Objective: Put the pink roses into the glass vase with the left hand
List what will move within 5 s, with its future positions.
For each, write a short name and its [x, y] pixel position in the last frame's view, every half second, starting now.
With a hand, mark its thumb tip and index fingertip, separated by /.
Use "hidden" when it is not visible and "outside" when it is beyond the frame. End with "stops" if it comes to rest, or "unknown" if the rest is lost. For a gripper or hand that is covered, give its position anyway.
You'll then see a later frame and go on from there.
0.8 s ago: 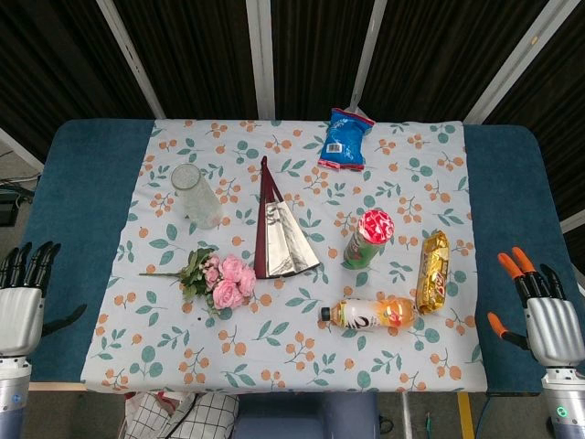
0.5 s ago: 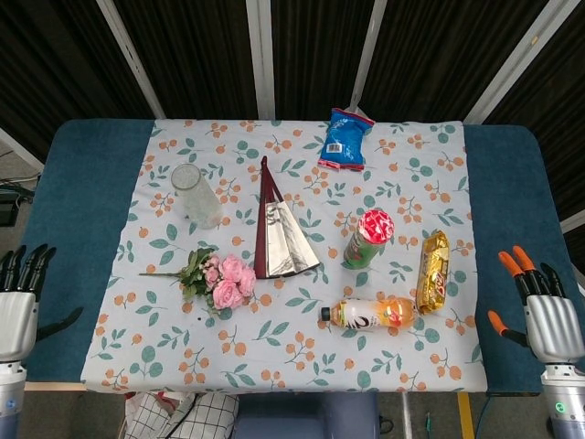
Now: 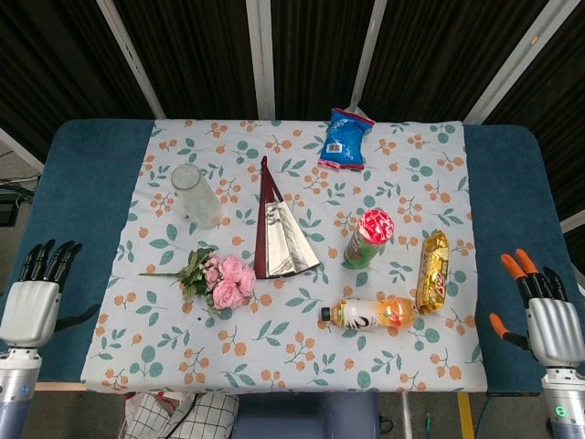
pink rose bouquet: [213, 278] [213, 278] [214, 279] [216, 279] [227, 275] [226, 237] [203, 174] [189, 124] [202, 118] [203, 136] [192, 159]
left robot hand: [99, 305]/[80, 244] [163, 298]/[161, 238] [210, 293]/[220, 240] [225, 288]/[235, 246] [232, 286]/[243, 247] [221, 252]/[233, 204] [187, 199]/[195, 135] [169, 157]/[172, 82] [186, 150]/[188, 78] [187, 163]/[192, 98] [176, 180]/[187, 118]
right robot hand: [492, 316]/[503, 256] [497, 314]/[510, 255] [502, 313]/[517, 254] [505, 311]/[522, 252] [504, 311]/[522, 252] [503, 310]/[520, 253] [509, 308]/[528, 252] [523, 306]/[547, 251] [534, 304]/[560, 250] stops

